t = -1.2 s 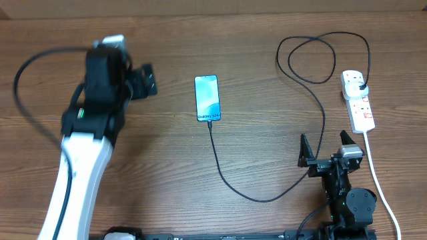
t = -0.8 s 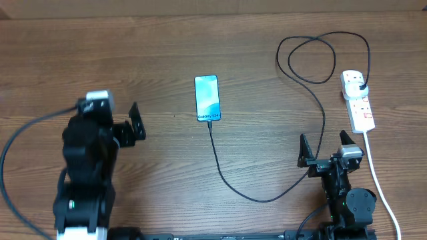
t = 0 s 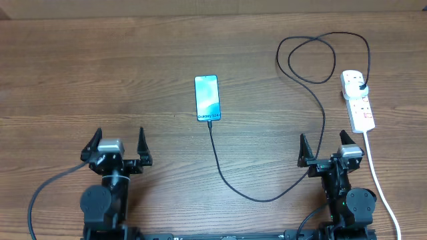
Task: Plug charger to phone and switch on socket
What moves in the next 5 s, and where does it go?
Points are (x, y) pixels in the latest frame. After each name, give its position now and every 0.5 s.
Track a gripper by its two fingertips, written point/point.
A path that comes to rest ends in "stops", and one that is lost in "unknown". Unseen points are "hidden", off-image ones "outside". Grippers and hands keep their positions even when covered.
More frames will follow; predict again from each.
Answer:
robot's left gripper: (102, 130)/(141, 128) (98, 141)/(135, 135) (102, 144)/(138, 139) stops

